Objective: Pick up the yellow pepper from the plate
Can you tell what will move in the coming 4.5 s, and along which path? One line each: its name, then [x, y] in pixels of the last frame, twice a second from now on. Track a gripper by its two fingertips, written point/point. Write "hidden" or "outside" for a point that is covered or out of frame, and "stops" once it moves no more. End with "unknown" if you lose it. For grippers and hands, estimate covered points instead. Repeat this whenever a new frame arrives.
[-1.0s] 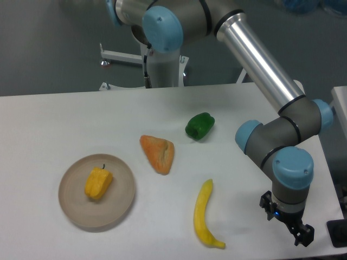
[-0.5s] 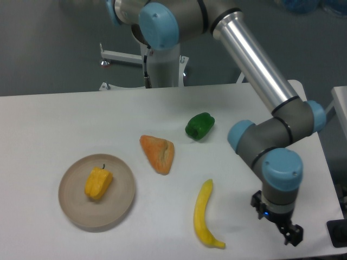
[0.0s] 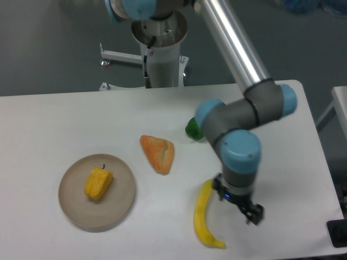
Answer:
yellow pepper: [99, 183] [99, 183] [99, 183] [99, 183] [99, 183] [99, 183] [98, 184] [108, 185] [153, 180] [197, 174]
gripper: [250, 222]/[225, 200] [191, 186]/[163, 171] [142, 170]/[114, 158] [121, 177]/[95, 164] [115, 179]/[89, 166] [113, 182]/[88, 169] [105, 181]/[94, 175] [114, 182]/[103, 176] [176, 175]/[165, 168] [208, 172]/[196, 165]

